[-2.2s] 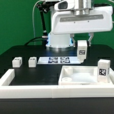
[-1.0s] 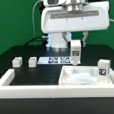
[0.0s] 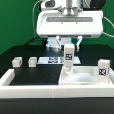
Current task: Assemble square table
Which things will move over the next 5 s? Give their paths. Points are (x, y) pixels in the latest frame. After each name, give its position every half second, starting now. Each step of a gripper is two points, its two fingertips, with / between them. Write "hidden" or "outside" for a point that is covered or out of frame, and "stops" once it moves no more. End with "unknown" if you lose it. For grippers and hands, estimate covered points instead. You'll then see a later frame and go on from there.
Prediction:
white table leg: (69, 57) (67, 63) (68, 67) (68, 68) (68, 68) (68, 68) (68, 68) (68, 68) (68, 68) (65, 68) (65, 68)
white square tabletop: (85, 77) (85, 77) (84, 77) (83, 76) (82, 76) stops
white table leg: (104, 71) (104, 71) (103, 71) (102, 71) (101, 70) stops
gripper: (64, 51)/(73, 51) (62, 57)/(72, 57) (63, 61)/(73, 61) (63, 62)/(72, 63) (58, 62)/(75, 63) (56, 62)/(77, 63) (56, 56)/(77, 56) (57, 60)/(78, 60) (54, 62)/(75, 62) (60, 62)/(70, 62) (60, 62)/(70, 62)

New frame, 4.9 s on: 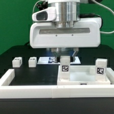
white table leg: (65, 68) (67, 68) (71, 69) (76, 69) (79, 69) (79, 69) (79, 69) (79, 70) (78, 70) (79, 70) (81, 70)
white square tabletop: (82, 76) (83, 76) (77, 75) (73, 75) (73, 75) (73, 75) (73, 75) (73, 75) (73, 75) (71, 75) (70, 75)
white table leg: (101, 70) (103, 69) (99, 65) (96, 64) (96, 64) (96, 64) (96, 64) (96, 64) (95, 64) (93, 63) (90, 63)
gripper: (60, 62)/(70, 62) (61, 62)/(70, 62) (66, 62)/(72, 63) (71, 62)/(75, 63) (69, 61)/(82, 64) (70, 62)/(90, 64) (68, 64)/(90, 64) (67, 65)/(88, 64) (73, 64)/(82, 64) (73, 64)/(83, 64) (77, 64)/(84, 65)

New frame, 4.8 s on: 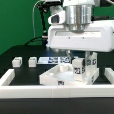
white table leg: (79, 70) (83, 70) (86, 70) (87, 71) (87, 71) (87, 71) (87, 71) (87, 71) (89, 71) (92, 71) (93, 71)
white square tabletop: (71, 75) (69, 76) (70, 76) (70, 76) (70, 76) (70, 77) (70, 77) (71, 77) (72, 77) (74, 78) (75, 78)
white table leg: (92, 63) (88, 63) (87, 62) stops
gripper: (75, 64)/(84, 65) (80, 64)/(85, 65) (85, 64)/(86, 66) (84, 62)/(90, 67) (81, 64)/(97, 66) (78, 65)/(99, 66) (82, 66)/(95, 66) (83, 66)/(93, 66) (87, 65)/(95, 66) (92, 65)/(95, 67) (94, 65)/(95, 67)

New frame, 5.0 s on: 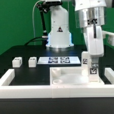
white table leg: (93, 71) (94, 71) (94, 71) (94, 71) (94, 71) (94, 71) (96, 71) (98, 71) (99, 72) stops
white square tabletop: (75, 78) (75, 78) (75, 78) (75, 78) (75, 78) (76, 78) (77, 78) (79, 78) stops
white table leg: (86, 62) (86, 62) (86, 62) (86, 62) (86, 62) (87, 62) (88, 62) (90, 63) stops
gripper: (94, 65)/(95, 67) (92, 64)/(102, 68) (86, 66)/(106, 68) (85, 67)/(105, 67) (90, 67)/(99, 67) (90, 66)/(98, 67) (93, 66)/(99, 67) (97, 66)/(99, 68) (95, 65)/(102, 68) (92, 66)/(109, 68) (90, 67)/(111, 68)

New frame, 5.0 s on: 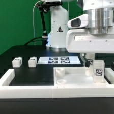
white table leg: (99, 72) (99, 72) (99, 72) (100, 72) (104, 72) (108, 71) stops
white square tabletop: (79, 78) (79, 78) (79, 78) (81, 78) (85, 78) (89, 77) stops
white table leg: (90, 63) (90, 63) (90, 63) (92, 62) (97, 62) (99, 62) stops
gripper: (90, 67)/(111, 68) (88, 67)/(110, 67) (94, 67)/(104, 67) (97, 67)/(106, 68) (101, 66)/(108, 68) (107, 66)/(110, 68) (106, 64)/(113, 69) (102, 65)/outside (97, 65)/outside (98, 64)/outside (90, 55)/(112, 54)

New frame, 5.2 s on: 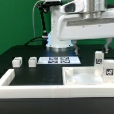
white table leg: (99, 62) (99, 62) (99, 62) (99, 62) (99, 62) (99, 62) (99, 62) (99, 62) (98, 62) (98, 62) (96, 62)
gripper: (80, 54)/(102, 53) (64, 56)/(86, 55) (59, 60)/(79, 59) (55, 67)/(74, 67) (55, 73)/(74, 72) (54, 74)/(73, 74) (52, 77)/(71, 77) (55, 77)/(70, 77) (62, 77)/(64, 77) stops

